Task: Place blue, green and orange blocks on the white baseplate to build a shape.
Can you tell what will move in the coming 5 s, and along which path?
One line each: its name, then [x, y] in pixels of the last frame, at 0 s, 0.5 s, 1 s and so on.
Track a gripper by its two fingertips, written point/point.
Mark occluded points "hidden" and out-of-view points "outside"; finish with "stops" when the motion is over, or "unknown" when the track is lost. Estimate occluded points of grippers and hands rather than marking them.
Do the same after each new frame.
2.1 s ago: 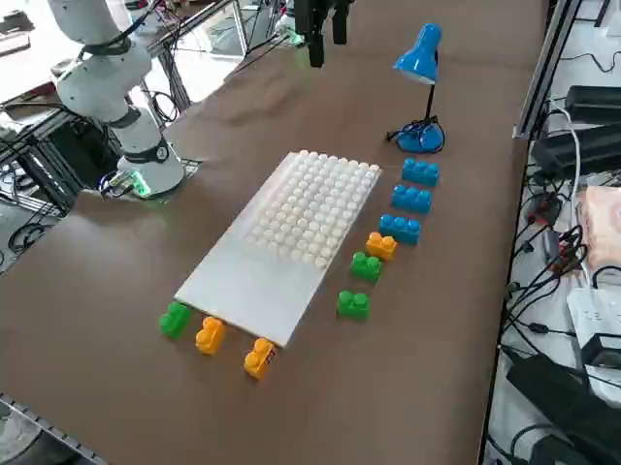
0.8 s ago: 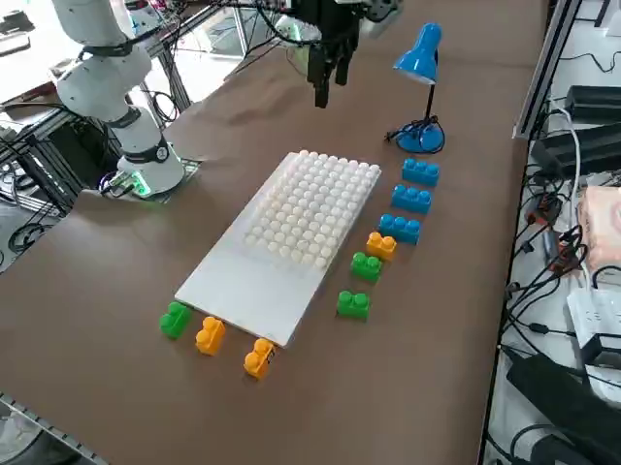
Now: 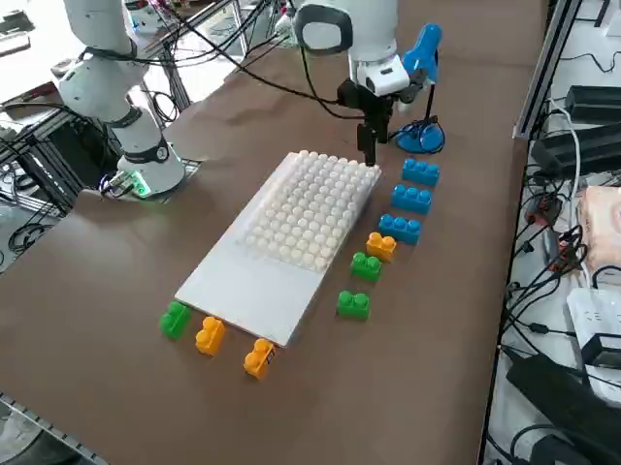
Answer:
blue block: [411, 199] [411, 199] [411, 199] [411, 199] [411, 199] [412, 198] [414, 196] [409, 186] [398, 168] [344, 163] [306, 170]
gripper: [370, 165]/[383, 142] [384, 182]/[395, 160] [394, 195]/[405, 172] [405, 205]/[416, 182] [405, 208]/[415, 187] [406, 209]/[413, 194] [411, 206]/[415, 197] [416, 193]/[420, 183] [396, 176]/[401, 167] [339, 162]/[344, 153] [298, 177]/[302, 168]

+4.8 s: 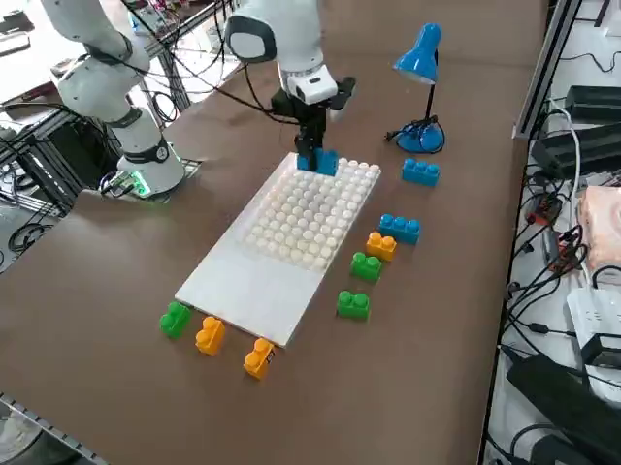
blue block: [317, 161] [295, 179] [277, 193] [276, 195] [275, 197] stops
gripper: [316, 169]/[320, 160] [287, 188]/[292, 179] [273, 201]/[279, 192] [272, 205]/[277, 195] stops

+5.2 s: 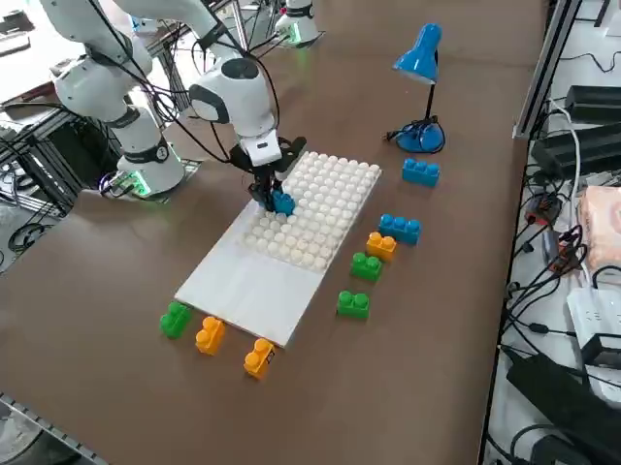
gripper: [272, 209]/[279, 200] [272, 210]/[279, 200] [270, 219]/[284, 199] [273, 219]/[288, 197] [277, 209]/[293, 186] [302, 187]/[318, 163] [351, 206]/[364, 180] [384, 218]/[395, 192] [390, 232]/[400, 206] [392, 233]/[402, 207] [390, 237]/[400, 212]

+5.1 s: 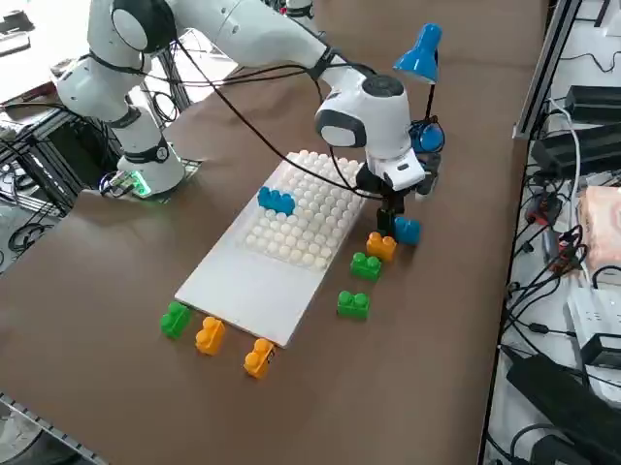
blue block: [399, 229] [399, 229] [399, 229] [399, 229] [400, 229] [404, 219] [408, 180] [393, 162] [372, 154] [351, 146] [335, 160]
gripper: [391, 237]/[400, 213] [392, 235]/[399, 217] [392, 234]/[398, 220] [393, 233]/[398, 221] [393, 232]/[398, 222] [396, 226]/[400, 215] [404, 184]/[406, 174] [399, 155]/[394, 146] [381, 139]/[372, 133] [353, 152]/[342, 148] [335, 171]/[323, 167]

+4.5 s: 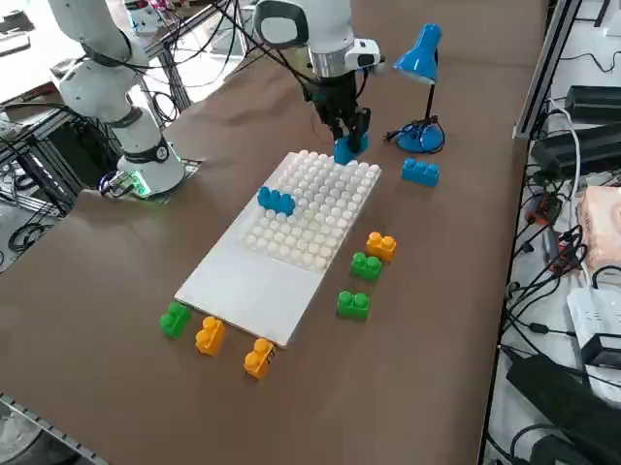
blue block: [351, 146] [335, 160] [318, 174] [307, 185] [305, 191] [305, 194] [305, 195] [305, 195] [304, 193] stops
gripper: [353, 152]/[342, 148] [335, 171]/[323, 167] [320, 178]/[308, 175] [309, 189]/[298, 186] [306, 194]/[295, 192] [307, 197]/[296, 194] [308, 199]/[297, 196] [308, 199]/[297, 196] [308, 199]/[297, 196] [307, 194]/[296, 191] [306, 192]/[295, 188]

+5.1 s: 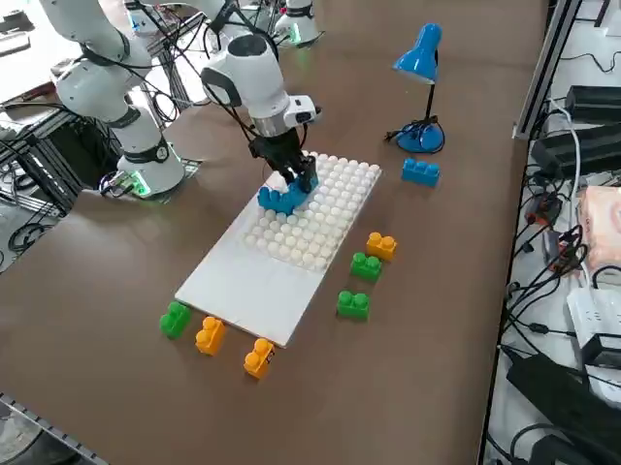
blue block: [303, 189] [302, 193] [302, 195] [302, 197] [301, 197] [297, 197] stops
gripper: [305, 192]/[294, 189] [305, 196]/[294, 193] [305, 199]/[294, 195] [305, 200]/[294, 196] [304, 201]/[294, 197] [303, 201]/[292, 196] [297, 200]/[286, 195] [297, 200]/[285, 194] [298, 203]/[279, 192] [301, 200]/[276, 185] [306, 188]/[281, 173]

